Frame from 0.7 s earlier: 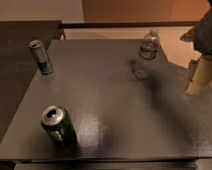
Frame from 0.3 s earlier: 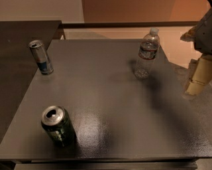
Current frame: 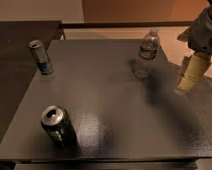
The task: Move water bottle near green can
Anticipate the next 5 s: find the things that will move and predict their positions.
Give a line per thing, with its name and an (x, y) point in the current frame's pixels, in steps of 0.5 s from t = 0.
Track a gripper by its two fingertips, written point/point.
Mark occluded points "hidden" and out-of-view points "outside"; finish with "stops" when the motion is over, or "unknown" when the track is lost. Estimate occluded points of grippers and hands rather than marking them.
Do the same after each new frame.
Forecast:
clear plastic water bottle: (147, 54) (147, 54) (147, 54) (147, 54) (147, 54) (147, 54) (147, 53) (144, 50) (139, 50) (134, 53) (130, 58)
robot gripper with cream fingers: (179, 92)/(178, 39) (166, 82)/(174, 36) (157, 73)/(171, 33) (150, 66)/(167, 31) (145, 62)/(163, 31) (144, 57)/(155, 38) (145, 53)/(152, 41) (143, 49)/(148, 37) (140, 49)/(143, 37) (136, 53)/(139, 39) (133, 58)/(135, 44)

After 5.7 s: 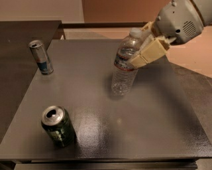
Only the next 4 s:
clear plastic water bottle: (126, 62) (121, 70) (115, 80) (109, 88) (103, 94) (98, 98) (92, 101) (89, 102) (88, 103)
robot gripper with cream fingers: (129, 64)/(132, 48) (124, 71)/(126, 55) (118, 82)/(119, 65) (112, 91)/(113, 74) (106, 99)/(106, 81) (100, 103)/(100, 85) (95, 106)/(95, 88) (92, 108)/(91, 90) (90, 110)/(89, 86)

